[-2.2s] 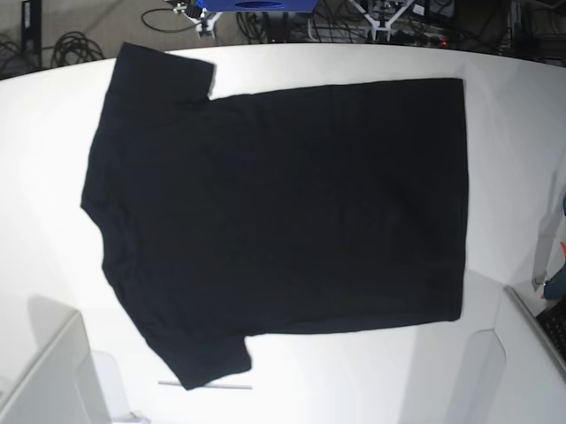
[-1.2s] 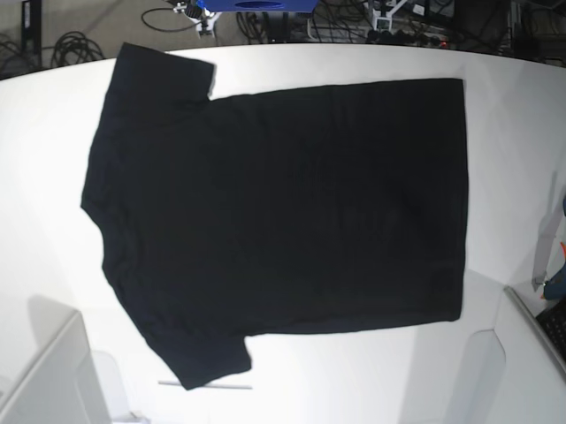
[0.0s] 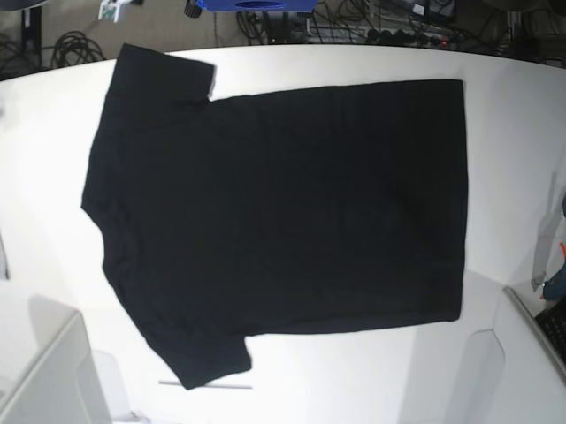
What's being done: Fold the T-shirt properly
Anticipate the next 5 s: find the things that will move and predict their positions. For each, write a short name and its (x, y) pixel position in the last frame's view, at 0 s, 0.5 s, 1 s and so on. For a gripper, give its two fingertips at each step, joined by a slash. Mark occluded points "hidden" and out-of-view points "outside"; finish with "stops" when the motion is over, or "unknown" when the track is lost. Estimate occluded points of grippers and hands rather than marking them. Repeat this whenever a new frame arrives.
black T-shirt: (271, 212) (271, 212) (271, 212) (271, 212) (271, 212) (281, 211) (292, 210) (296, 226) (297, 238) stops
robot's left gripper: outside (505, 60)/(477, 59) (498, 65)/(463, 69) (479, 82)/(446, 85) (463, 98)/(434, 103) (466, 89)/(465, 89) (479, 102)/(478, 102) (498, 133)/(497, 133) (491, 167)/(490, 167) (488, 182)/(487, 182) (510, 175)/(482, 190)
robot's right gripper: (135, 10)/(135, 10) (120, 108)/(95, 98) (109, 116)/(89, 100) (126, 99)/(116, 94) (124, 94)/(123, 94) (120, 96)/(120, 96) (129, 136)/(128, 136) (130, 204)/(130, 203) (148, 230)/(147, 230) (154, 237)/(154, 237) (146, 239)/(123, 230)

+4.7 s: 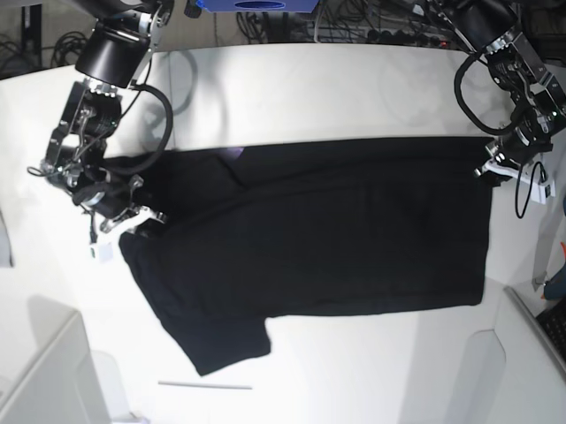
black T-shirt: (295, 238) (295, 238) (295, 238) (295, 238) (293, 216) (295, 189) (297, 161) (303, 157) stops
robot's left gripper: (488, 183)/(488, 183) (535, 147)/(501, 170) (499, 134)/(467, 155) (480, 151)/(475, 155) (480, 135)/(478, 136) (486, 89)/(485, 89) (486, 75)/(484, 76) (520, 69)/(502, 73) outside/(540, 93) (541, 162)/(541, 162) (552, 142)/(528, 149)
robot's right gripper: (155, 239)/(153, 238) (114, 208)/(92, 196) (125, 153)/(109, 136) (119, 182)/(109, 166) (112, 138)/(111, 137) (106, 98)/(105, 97) (105, 91)/(104, 90) (117, 94)/(100, 80) (82, 166)/(64, 152) (170, 282)/(149, 270) (195, 282)/(171, 276)

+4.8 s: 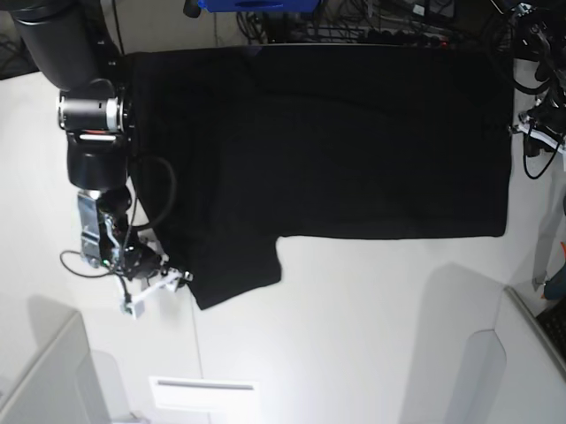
black T-shirt: (306, 155) (306, 155) (306, 155) (306, 155) (306, 153) (310, 148) (315, 128) (317, 114) (317, 108) (317, 103) (317, 99)
robot's left gripper: (545, 151)/(530, 155) (549, 158)/(525, 166) (522, 225)/(498, 233) (513, 228)/(489, 237) (495, 233)/(494, 233) (492, 232)/(491, 232) (505, 189)/(505, 189) (511, 156)/(510, 156) (522, 142)/(521, 142) (519, 119)/(518, 119) (525, 107)/(524, 107)
robot's right gripper: (180, 285)/(157, 276) (183, 274)/(181, 274) (184, 274)/(183, 274) (184, 274)/(183, 274) (182, 274)/(181, 274) (158, 276)/(157, 276) (128, 223)/(127, 222) (138, 166)/(137, 166) (132, 148)/(131, 148) (142, 119)/(142, 119) (132, 101)/(131, 101)

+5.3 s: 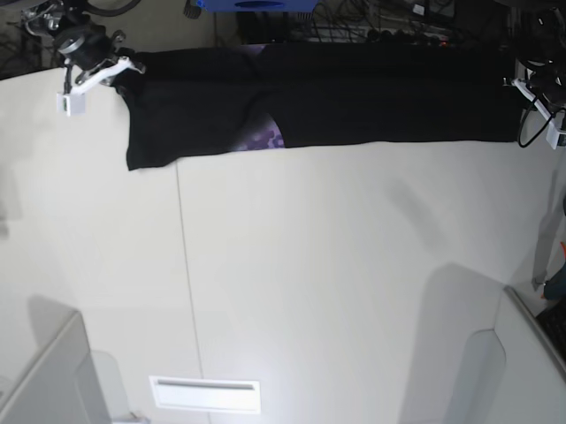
black T-shirt: (317, 99) (317, 101) (313, 123) (297, 163) (292, 156) (293, 156) (313, 155) (288, 155) (276, 156) (272, 156) (270, 156)
robot's left gripper: (524, 105)/(523, 105) (530, 105)/(519, 105) (474, 131)/(474, 131) (471, 170)/(471, 170) (518, 181)/(495, 188) (475, 188)/(450, 196) (489, 179)/(487, 180) (413, 185)/(411, 186) (338, 179)/(335, 179) (329, 178)/(326, 178) (318, 184)/(315, 184)
robot's right gripper: (131, 100)/(131, 100) (141, 123)/(133, 122) (142, 145)/(142, 145) (119, 175)/(119, 175) (147, 188)/(146, 188) (177, 185)/(177, 185) stops

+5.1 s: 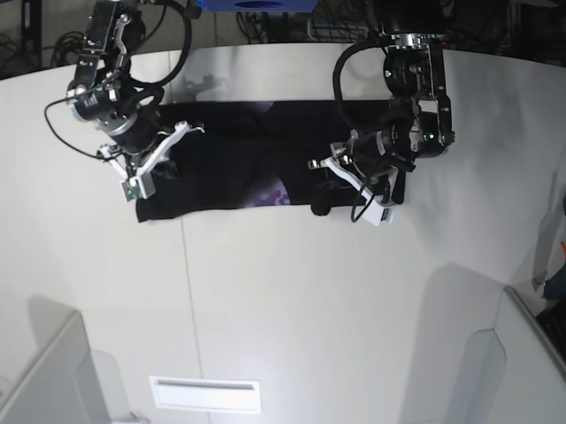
black T-shirt: (270, 156) (270, 156) (270, 156) (270, 156) (270, 156) (270, 156) (265, 158) (251, 166) (268, 169) (280, 170) (284, 170)
robot's left gripper: (317, 185)/(315, 185) (317, 185)/(314, 185) (294, 177)/(260, 176) (433, 189)/(433, 189) (477, 130)/(477, 130) (436, 144)/(436, 144) (398, 151)/(398, 151) (359, 158)/(359, 158) (334, 164)/(334, 164) stops
robot's right gripper: (176, 182)/(176, 182) (176, 183)/(176, 183) (176, 183)/(175, 183) (142, 188)/(115, 187) (150, 183)/(120, 175) (169, 175)/(146, 169) (157, 169)/(155, 168) (153, 201)/(150, 201) (238, 193)/(235, 194) (299, 185)/(296, 185) (310, 190)/(307, 191)

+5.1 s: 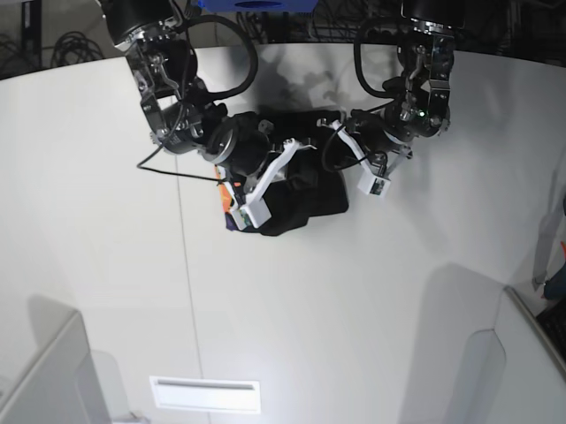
black T-shirt: (285, 170) (286, 169) (287, 168) (287, 168) (296, 166) (305, 165) (307, 164) (307, 164) (311, 157) (317, 148) (310, 165)
robot's left gripper: (336, 159)/(335, 159) (346, 151)/(346, 151) (398, 126)/(398, 126) (448, 110)/(447, 110) (486, 107)/(486, 107) (433, 138)/(412, 133) (381, 159)/(349, 160) (348, 171)/(315, 177) (320, 162)/(314, 161) (332, 184)/(329, 175) (305, 198)/(307, 189)
robot's right gripper: (310, 190)/(306, 190) (325, 178)/(322, 179) (320, 185)/(317, 186) (322, 184)/(308, 186) (370, 160)/(355, 166) (290, 190)/(290, 190) (279, 184)/(279, 184) (279, 185)/(278, 185) (230, 192)/(229, 192) (153, 180)/(153, 180) (162, 143)/(162, 143)

